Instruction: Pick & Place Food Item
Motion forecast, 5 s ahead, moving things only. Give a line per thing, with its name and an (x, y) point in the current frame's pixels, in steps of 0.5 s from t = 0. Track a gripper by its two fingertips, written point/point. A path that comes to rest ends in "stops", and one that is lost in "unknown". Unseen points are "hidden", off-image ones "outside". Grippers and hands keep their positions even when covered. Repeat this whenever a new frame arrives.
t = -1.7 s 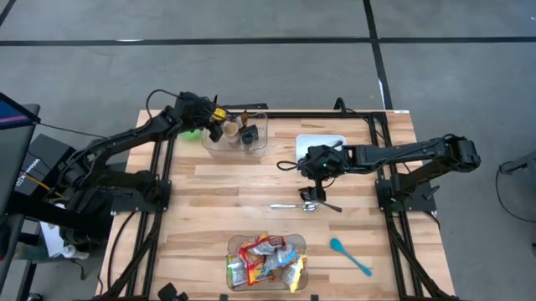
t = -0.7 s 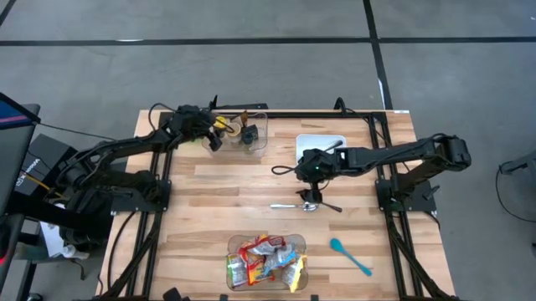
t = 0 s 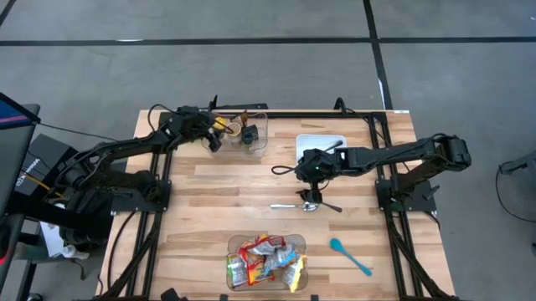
robot's left gripper: (219, 120)/(225, 129) (219, 126)/(224, 134) (221, 127)/(226, 136) (220, 127)/(226, 136) (219, 126)/(227, 136) (219, 123)/(227, 134) (216, 114)/(225, 124) (224, 121)/(229, 128) (231, 131)/(232, 134) (243, 152)/(243, 156) (242, 158)/(241, 163)
robot's right gripper: (296, 192)/(295, 173) (296, 192)/(295, 173) (296, 194)/(295, 174) (296, 194)/(295, 175) (296, 194)/(295, 175) (296, 194)/(295, 175) (296, 194)/(295, 175) (296, 193)/(295, 174) (296, 194)/(295, 175) (299, 195)/(298, 177) (313, 203)/(315, 185)

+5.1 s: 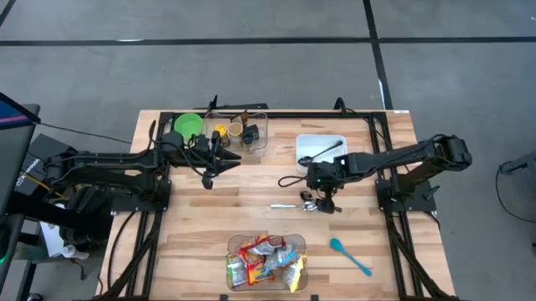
robot's right gripper: (315, 204)/(316, 186) (326, 210)/(330, 193) (327, 205)/(332, 189) (322, 206)/(325, 189) (318, 203)/(321, 187) (321, 196)/(325, 178) (326, 199)/(330, 184) (324, 202)/(327, 187) (320, 207)/(324, 192) (320, 208)/(322, 194) (319, 209)/(322, 196)

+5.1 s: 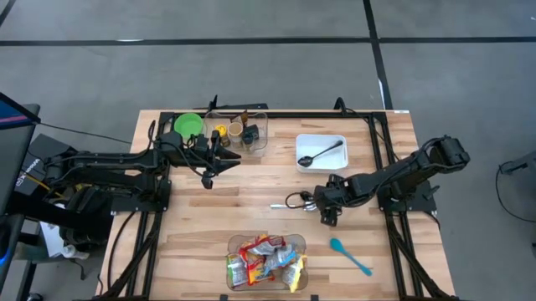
black spoon: (320, 201) (320, 201) (320, 201) (320, 201) (320, 201) (320, 201) (319, 201) (320, 199) (321, 196) (313, 192) (308, 183)
robot's right gripper: (320, 210)/(323, 196) (321, 210)/(324, 199) (322, 207)/(323, 201) (321, 206)/(322, 201) (322, 206)/(323, 201) (323, 206)/(324, 201) (323, 206)/(324, 202) (324, 204)/(324, 203) (326, 197)/(326, 197) (318, 192)/(318, 192) (314, 181)/(314, 180)

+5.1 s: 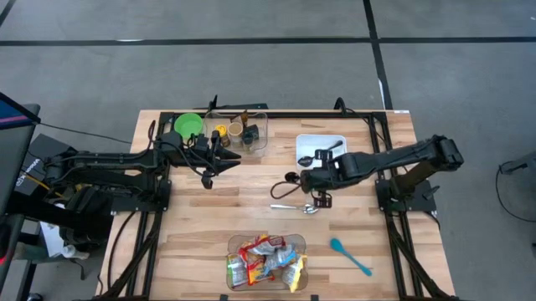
black spoon: (307, 181) (313, 146) (322, 144) (319, 150) (317, 159) (317, 163) stops
robot's right gripper: (312, 178)/(312, 178) (319, 149)/(319, 148) (328, 143)/(328, 143) (322, 146)/(322, 146) (324, 152)/(323, 152) (325, 153)/(324, 149) (328, 149)/(327, 145) (329, 155)/(330, 150) (331, 173)/(333, 169) (339, 199)/(341, 194) (352, 219)/(355, 215)

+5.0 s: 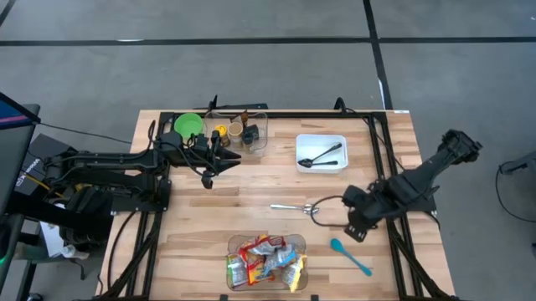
robot's right gripper: (352, 219)/(355, 215) (363, 233)/(366, 229) (362, 244)/(365, 239) (354, 259)/(357, 254) (349, 261)/(352, 257) (346, 266)/(348, 261) (348, 260)/(350, 256) stops

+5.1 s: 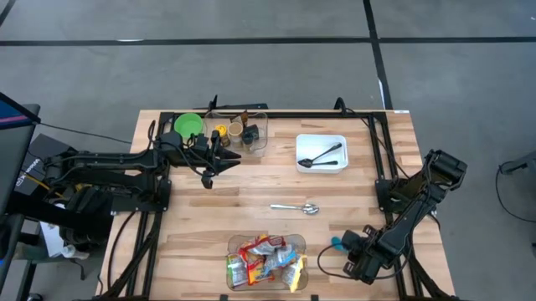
teal spoon: (350, 255) (350, 254) (351, 253) (350, 254) (350, 256) (344, 256) (332, 253) (325, 243) (323, 228) (322, 206) (322, 178)
robot's right gripper: (351, 257)/(353, 252) (352, 255)/(354, 251) (353, 253)/(355, 249) (354, 251)/(354, 250) (353, 252)/(354, 252) (348, 255)/(348, 254) (331, 250)/(331, 249) (329, 244)/(329, 243) (324, 222)/(324, 221) (321, 208)/(320, 207) (320, 182)/(319, 182)

